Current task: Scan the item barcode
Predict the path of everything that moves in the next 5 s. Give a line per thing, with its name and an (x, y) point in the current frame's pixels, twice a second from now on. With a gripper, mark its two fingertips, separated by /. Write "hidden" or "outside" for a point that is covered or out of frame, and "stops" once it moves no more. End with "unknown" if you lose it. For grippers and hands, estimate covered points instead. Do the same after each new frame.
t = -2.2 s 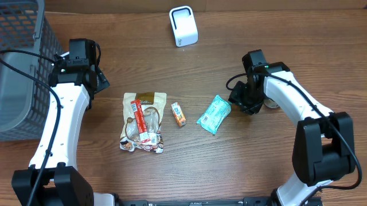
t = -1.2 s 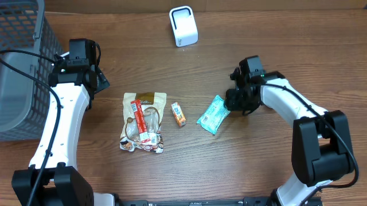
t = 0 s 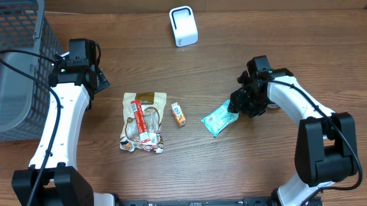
teal wipes packet: (221, 118) (221, 118) (220, 121) (220, 124) (220, 123) (220, 115) (217, 88) (220, 45) (201, 21) (191, 17) (187, 16)
robot's right gripper: (229, 111)/(243, 111) (229, 112)/(239, 113) (229, 114)/(238, 114) (226, 114)/(239, 115) (229, 123)/(236, 123) (232, 117)/(232, 117) (229, 83)/(230, 83) (233, 44)/(233, 44) (215, 18)/(215, 18) (198, 6)/(198, 6) (200, 5)/(200, 5)

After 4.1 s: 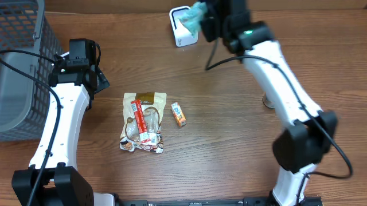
teal wipes packet: (193, 17) (190, 17) (186, 16) (184, 17) (185, 21) (192, 15) (216, 88) (234, 102) (235, 102) (239, 104) (248, 106)
robot's right gripper: (205, 15)/(206, 15) (200, 4)/(200, 4) (196, 9)/(197, 9) (186, 24)/(186, 24) (186, 30)/(186, 30) (194, 21)/(194, 21) (222, 78)/(222, 78) (243, 96)/(246, 95) (226, 92)/(241, 92) (209, 97)/(222, 97) (222, 110)/(239, 111)

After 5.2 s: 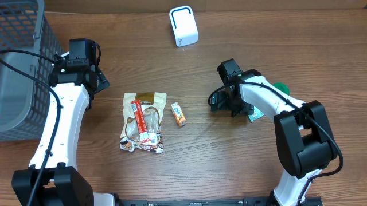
robot's right gripper: (216, 108)/(241, 110) (213, 101)/(238, 103) (213, 101)/(238, 103) (213, 101)/(238, 103) (213, 101)/(238, 103) (209, 93)/(233, 96) (221, 92)/(238, 92) (200, 85)/(218, 83) (176, 106)/(192, 100) (177, 109)/(189, 105) (187, 111)/(196, 108)

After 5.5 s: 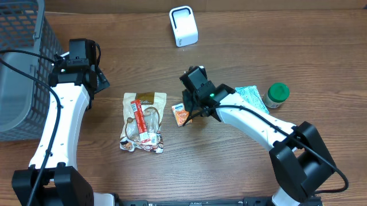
small orange tissue pack: (182, 114) hidden hidden hidden (186, 110) (186, 110) (186, 110) (186, 110) (186, 110) hidden (187, 85)
robot's right gripper: (189, 98)/(197, 97) (175, 111)/(181, 109) (172, 115)/(179, 112) (177, 118)/(184, 114) (187, 116)/(194, 112) (184, 115)/(191, 110) (186, 116)/(191, 112) (188, 114)/(189, 114) (189, 114)/(189, 114) (190, 115)/(190, 115) (189, 97)/(189, 97)

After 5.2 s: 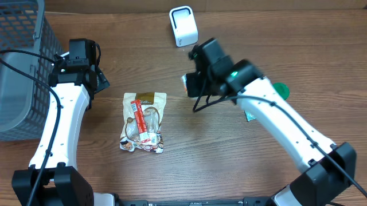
small orange tissue pack: (187, 85) (190, 31) (184, 13) (181, 14) (182, 19) (184, 18) (190, 23) (213, 51) (233, 75) (240, 87) (247, 99)
robot's right gripper: (190, 87)/(190, 87) (192, 31)/(192, 31) (187, 12)/(187, 12) (181, 14)/(181, 14) (183, 16)/(183, 16) (186, 15)/(186, 15) (187, 17)/(187, 17) (199, 23)/(199, 23) (237, 76)/(237, 76) (254, 96)/(255, 96) (254, 97)/(260, 97)

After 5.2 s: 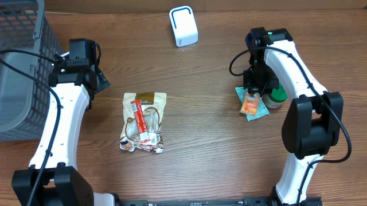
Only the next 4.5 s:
robot's right gripper: (253, 96)/(259, 96) (224, 104)/(230, 104) (168, 121)/(173, 119) (138, 134)/(148, 128) (139, 135)/(147, 130) (141, 135)/(149, 130) (139, 136)/(147, 131) (141, 137)/(147, 132) (145, 134)/(145, 134) (149, 136)/(149, 136)

